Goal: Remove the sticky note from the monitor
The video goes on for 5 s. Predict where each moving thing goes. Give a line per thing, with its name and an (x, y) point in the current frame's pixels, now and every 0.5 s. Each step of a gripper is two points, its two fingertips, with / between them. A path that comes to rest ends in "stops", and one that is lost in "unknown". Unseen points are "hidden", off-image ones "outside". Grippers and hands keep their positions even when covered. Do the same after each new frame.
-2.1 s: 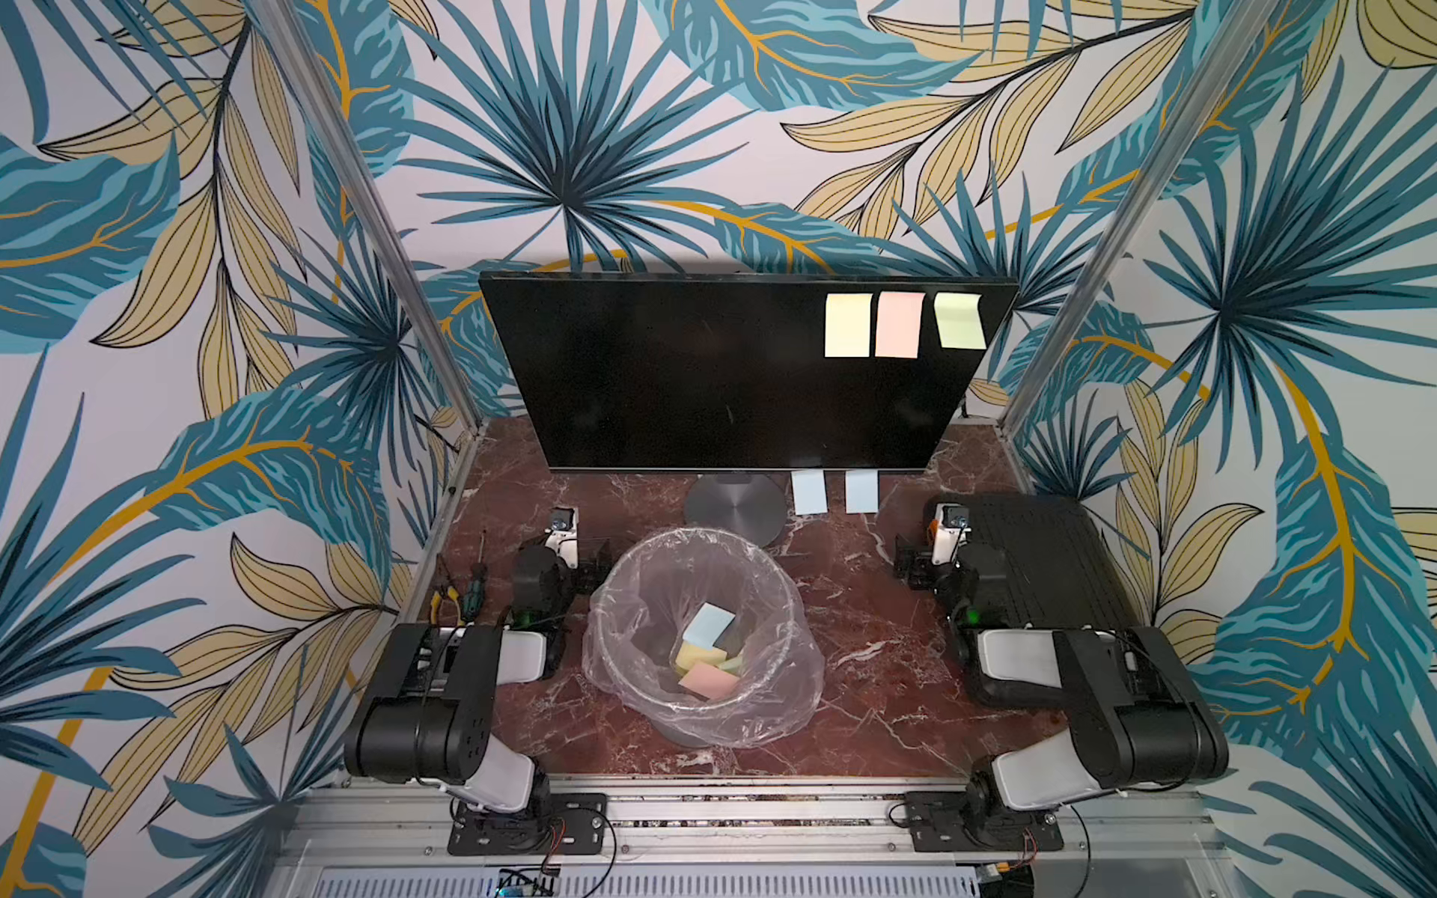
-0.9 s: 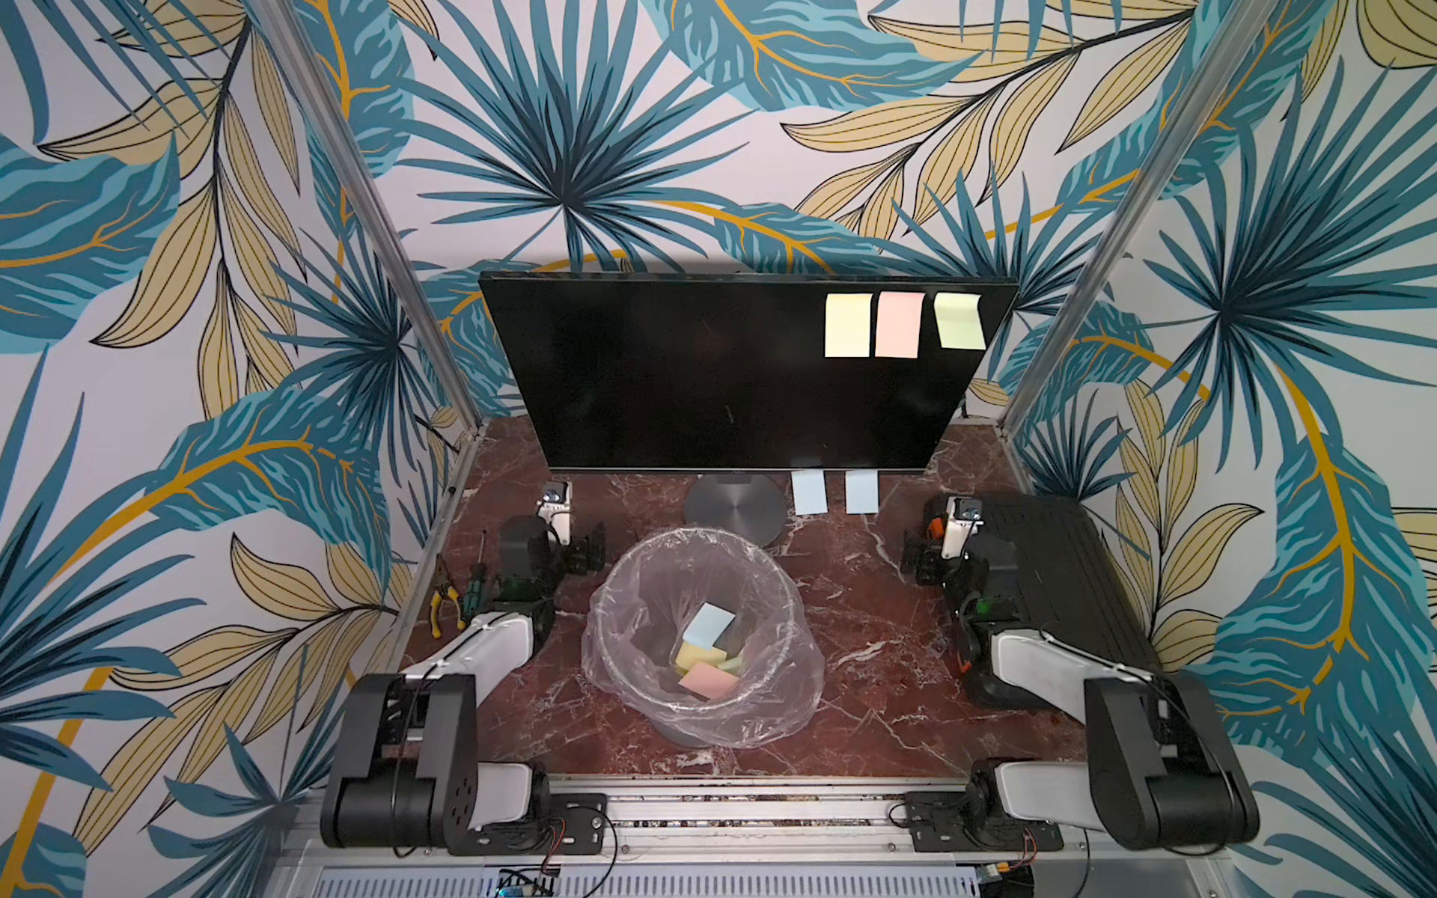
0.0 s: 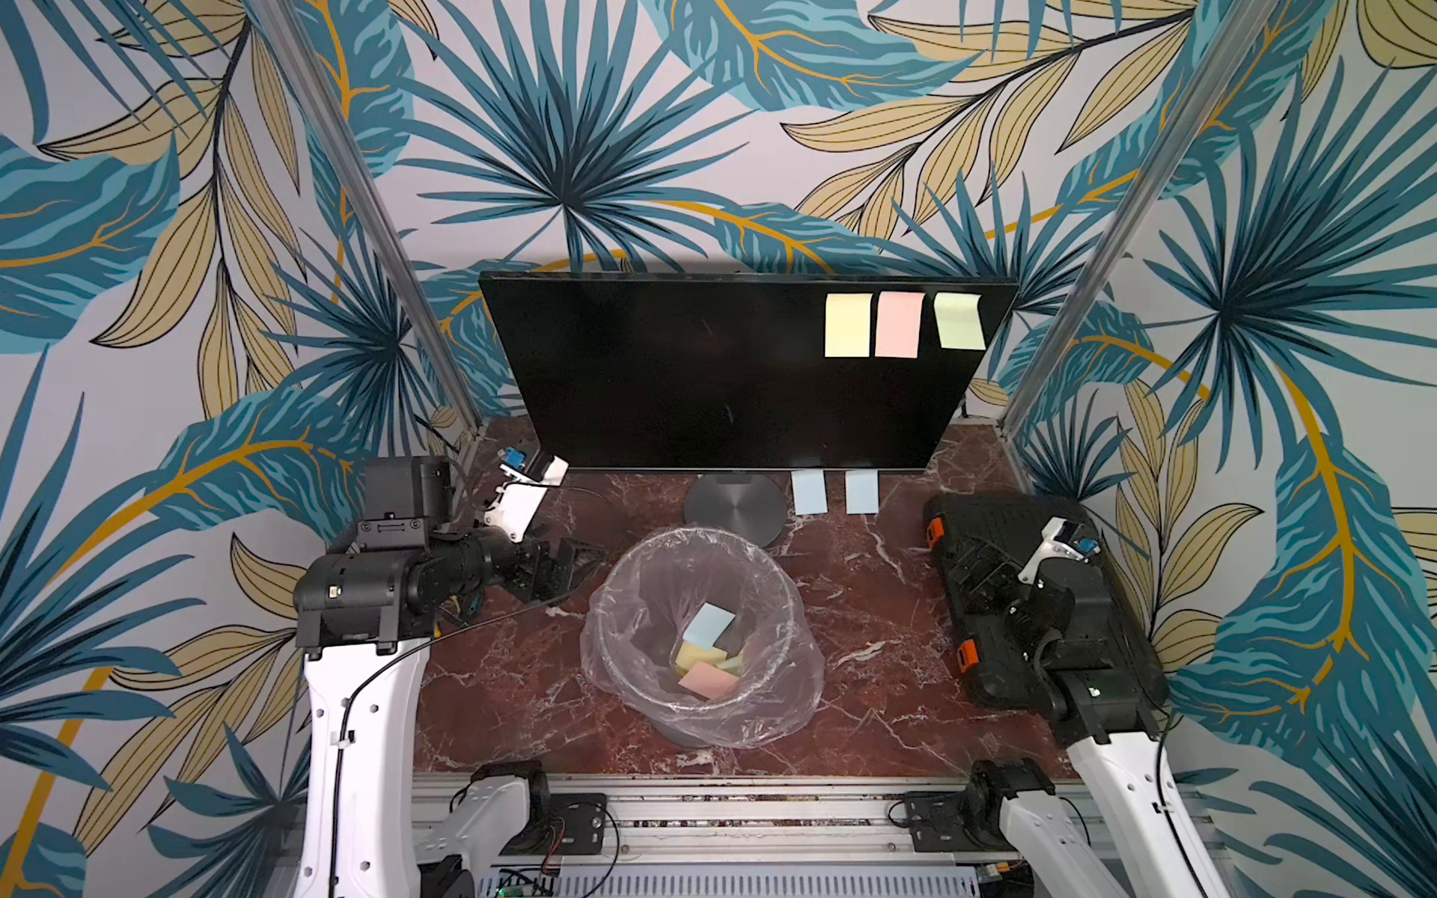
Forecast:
green sticky note: (959, 321) (959, 321) (959, 321) (959, 321) (959, 321) (959, 321) (959, 321) (958, 322) (962, 323) (975, 321) (861, 423)
robot's left gripper: (556, 523)/(605, 552) (608, 548)/(646, 579) (628, 558)/(656, 584) stops
robot's right gripper: (962, 538)/(1013, 571) (961, 548)/(1013, 581) (963, 546)/(1016, 579) (958, 505)/(1002, 533) (950, 412)/(967, 445) (965, 358)/(974, 394) (964, 326)/(971, 359) (962, 321)/(964, 337) (967, 324)/(967, 325) (989, 314)/(989, 315) (862, 422)/(862, 422)

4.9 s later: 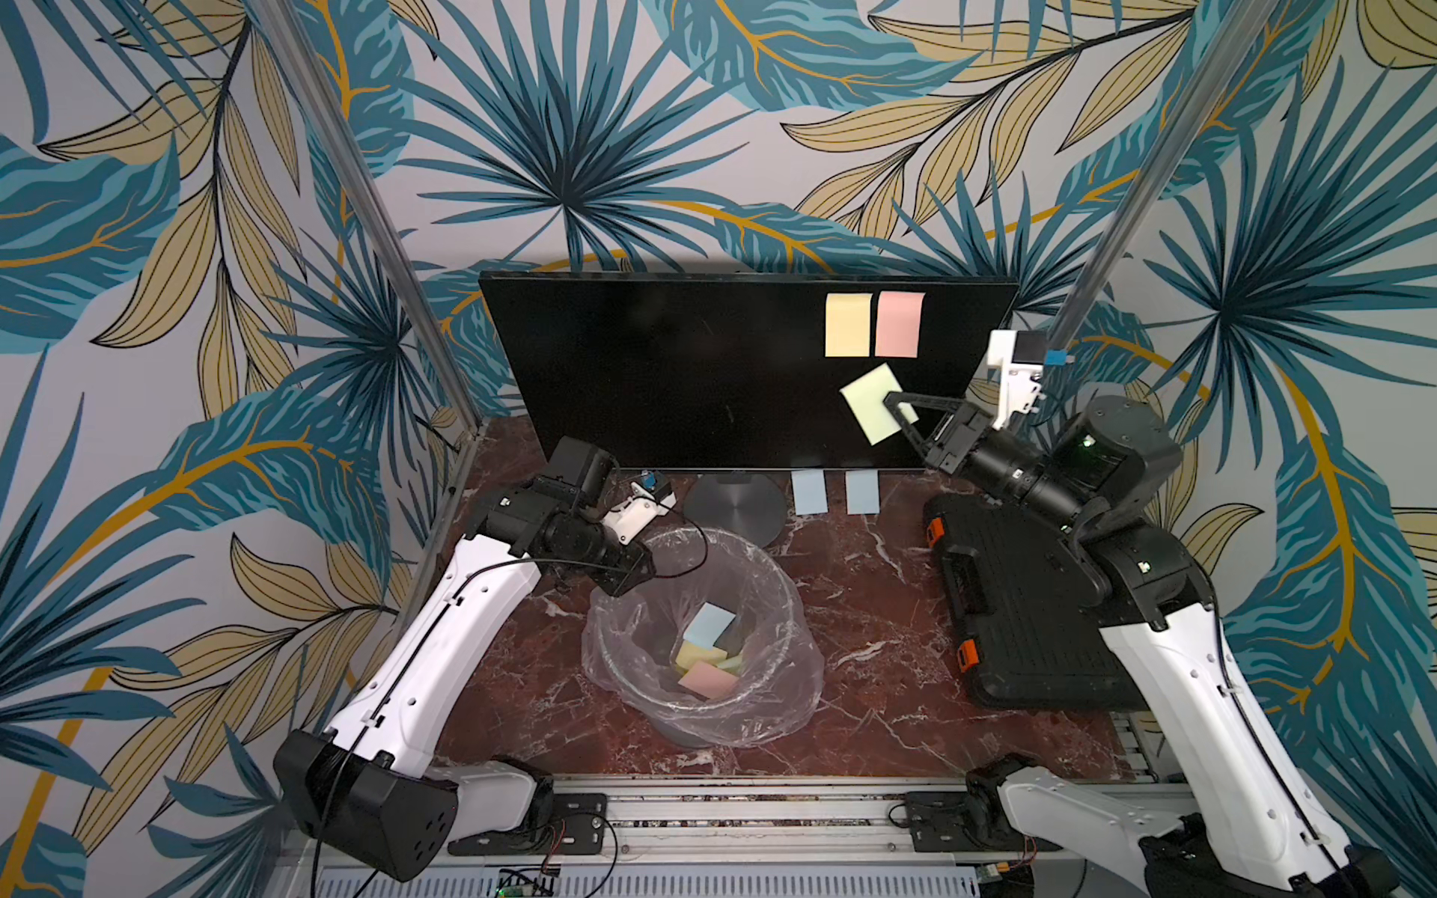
green sticky note: (878, 404) (748, 548) (701, 611) (701, 621) (702, 613) (703, 612) (704, 624) (709, 648) stops
robot's left gripper: (637, 560)/(654, 575) (637, 560)/(654, 575) (637, 560)/(654, 575) (637, 560)/(654, 575) (639, 548)/(669, 578) (646, 541)/(677, 580) (665, 554)/(693, 595) (648, 547)/(678, 587) (639, 537)/(672, 573) (640, 538)/(665, 563) (640, 540)/(663, 562)
robot's right gripper: (888, 397)/(888, 397) (751, 540)/(752, 540) (692, 617)/(707, 600) (688, 635)/(703, 607) (688, 632)/(707, 600) (680, 623)/(698, 591) (676, 613)/(696, 581) (690, 600)/(714, 568) (795, 520)/(829, 505) (893, 408)/(922, 423) (891, 351)/(909, 372)

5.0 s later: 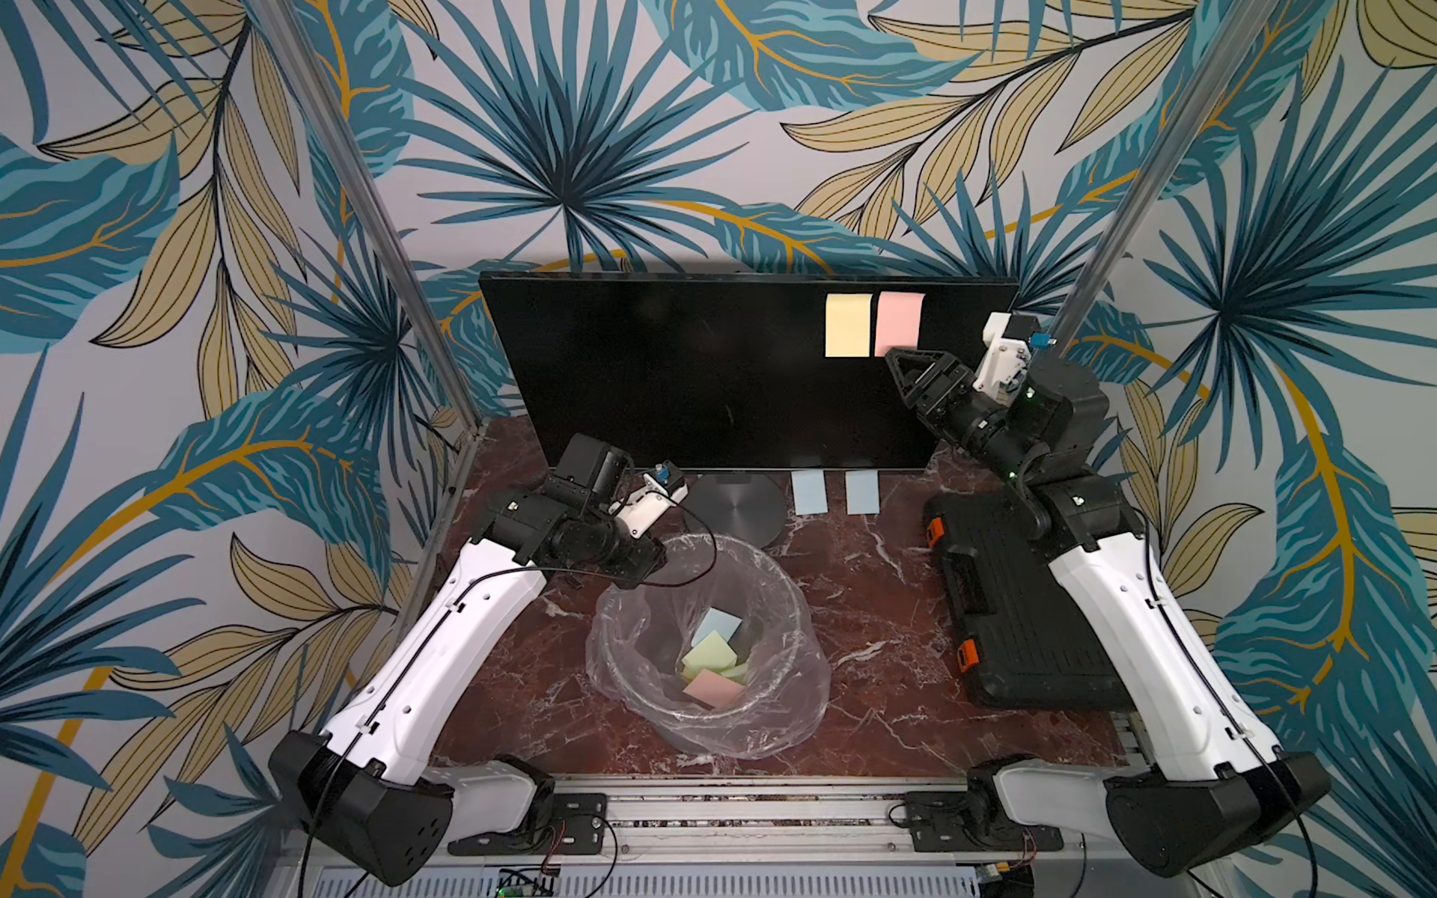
pink sticky note: (898, 323) (898, 323) (898, 323) (896, 323) (896, 323) (899, 323) (907, 330) (902, 361) (844, 481) (760, 563) (712, 620)
robot's right gripper: (890, 353)/(909, 374) (895, 336)/(909, 358) (897, 330)/(909, 350) (902, 323)/(910, 338) (908, 329)/(909, 330) (910, 330)/(911, 331) (931, 317)/(931, 318) (917, 365)/(918, 366) (858, 481)/(858, 480) (769, 561)/(770, 560) (711, 615)/(715, 611)

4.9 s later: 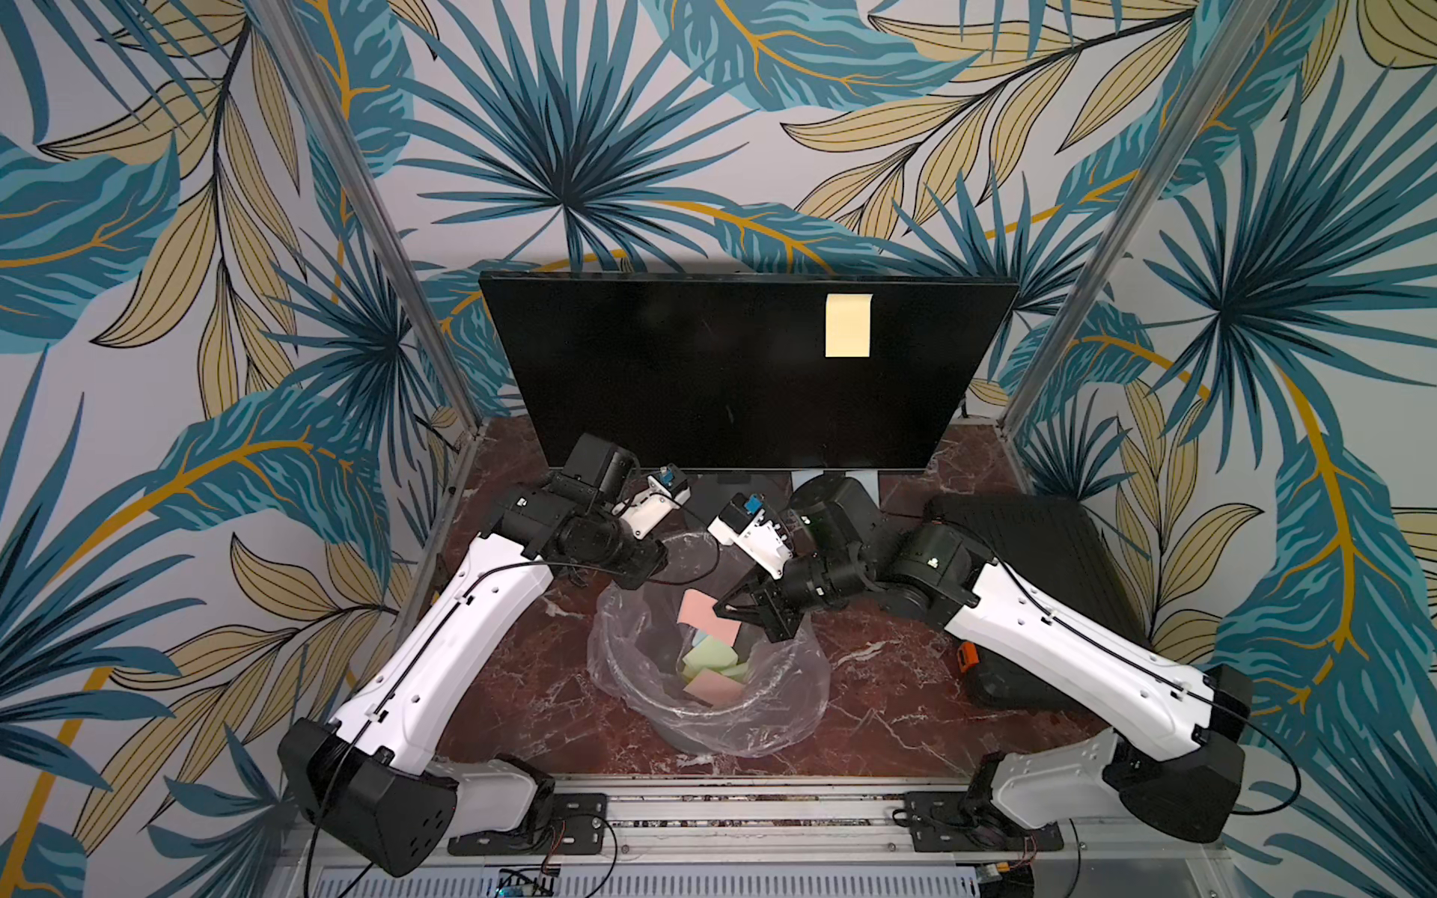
pink sticky note: (710, 617) (728, 634) (738, 644) stops
robot's right gripper: (717, 610)/(718, 609) (698, 628)/(713, 604) (699, 620)/(714, 595) (749, 598)/(766, 569) (836, 513)/(863, 506) (853, 467)/(874, 475) (853, 420)/(866, 433) (855, 382)/(866, 396) (859, 349)/(869, 364) (856, 335)/(865, 348) (851, 335)/(856, 345)

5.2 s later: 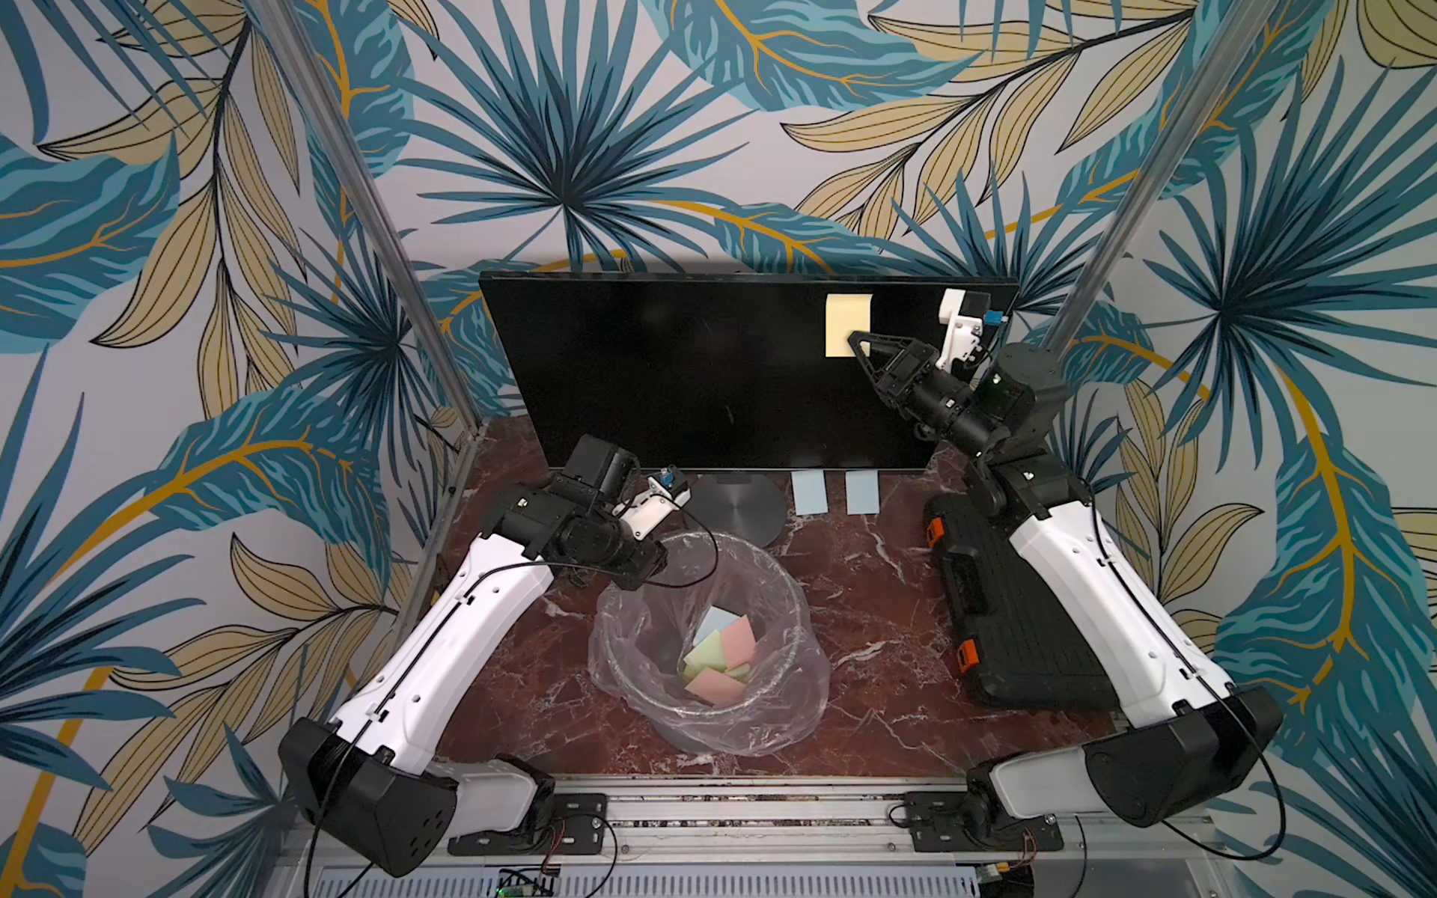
yellow sticky note: (847, 326) (847, 325) (849, 323) (854, 314) (852, 313) (789, 407) (760, 510) (732, 590) (722, 656) (698, 670) (696, 671)
robot's right gripper: (852, 336)/(856, 342) (854, 337)/(855, 338) (857, 331)/(857, 332) (861, 322)/(861, 323) (874, 311)/(874, 312) (794, 421)/(794, 421) (778, 523)/(779, 523) (744, 594)/(745, 594) (706, 634)/(719, 617) (702, 627)/(720, 604) (733, 599)/(755, 573)

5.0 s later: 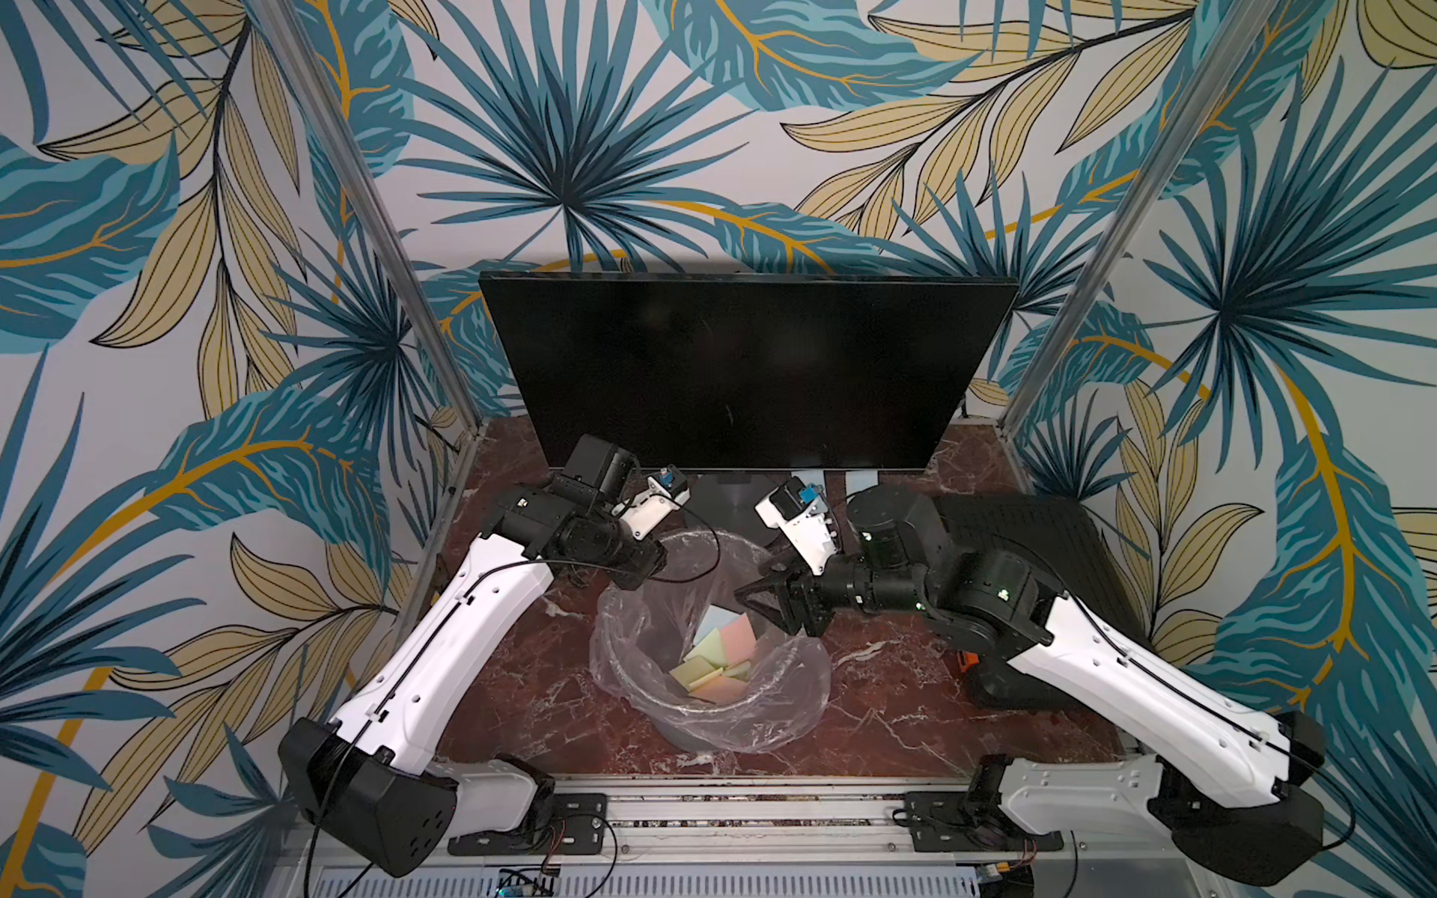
blue sticky note: (808, 492) (808, 492) (808, 492) (808, 492) (808, 492) (808, 492) (810, 486) (814, 476) (821, 465) (811, 487) (766, 537)
robot's right gripper: (737, 595)/(759, 570) (826, 529)/(856, 524) (829, 534)/(853, 550) (814, 513)/(832, 529) (809, 499)/(823, 512) (812, 500)/(814, 501) (812, 500)/(813, 501) (818, 484)/(819, 484) (822, 476)/(823, 477) (830, 486)/(831, 485) (760, 576)/(761, 576)

